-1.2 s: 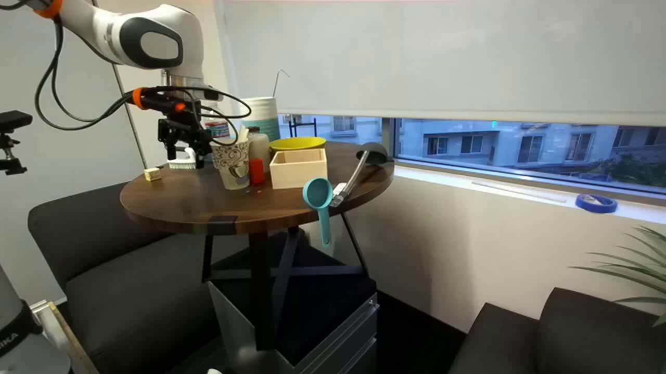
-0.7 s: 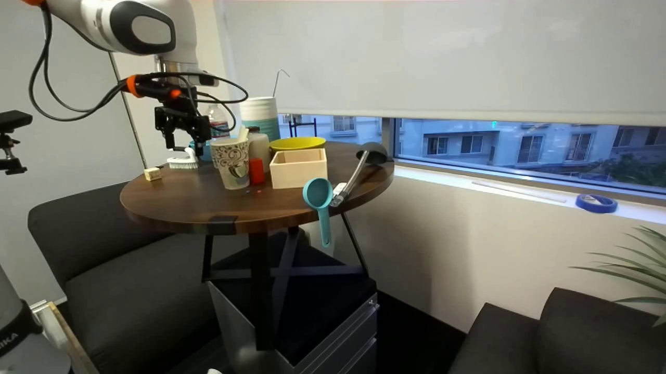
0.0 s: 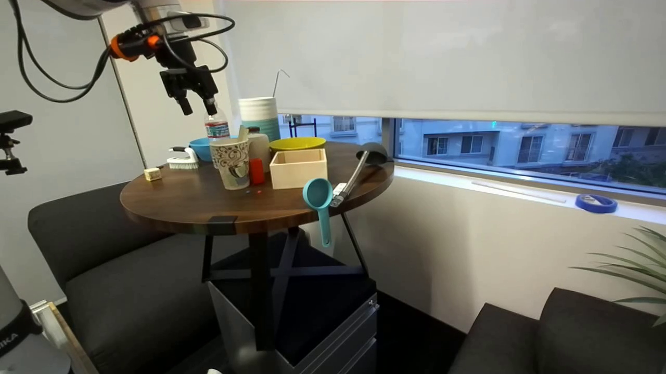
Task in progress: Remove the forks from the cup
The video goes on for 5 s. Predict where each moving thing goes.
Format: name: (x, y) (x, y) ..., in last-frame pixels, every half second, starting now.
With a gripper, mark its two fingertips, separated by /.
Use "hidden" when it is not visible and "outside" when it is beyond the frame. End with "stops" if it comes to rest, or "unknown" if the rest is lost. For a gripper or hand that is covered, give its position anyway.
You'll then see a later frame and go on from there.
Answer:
cream plastic forks: (237, 156) (237, 156) (237, 156) (237, 156) (237, 156) (237, 154) (237, 150) (236, 138) (235, 121) (210, 121) (185, 121)
gripper: (212, 114)/(190, 114) (221, 117)/(199, 117) (237, 127)/(217, 126) (244, 131)/(229, 130) (247, 135)/(234, 134) (245, 136)/(241, 136) (245, 133)/(243, 132) (246, 114)/(243, 114) (241, 94)/(238, 94) (228, 77)/(225, 77) (195, 92)/(191, 92)

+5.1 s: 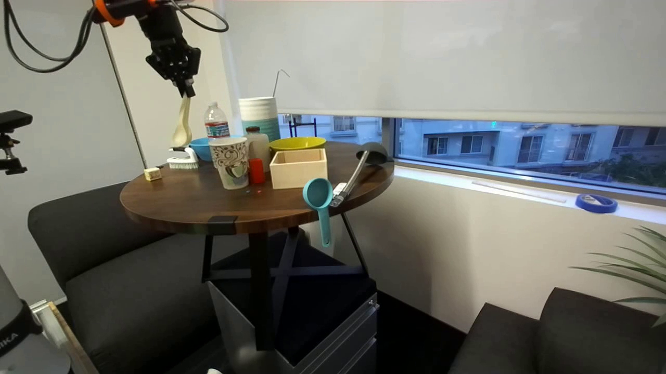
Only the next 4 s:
cream plastic forks: (182, 122) (181, 151) (179, 181) (176, 186) stops
gripper: (192, 96)/(188, 96) (192, 131)/(188, 131) (195, 161)/(191, 161) (197, 176)/(193, 177) (198, 184)/(194, 184) (206, 181)/(192, 181) (209, 154)/(182, 155) (191, 117)/(163, 115) (181, 109)/(149, 104)

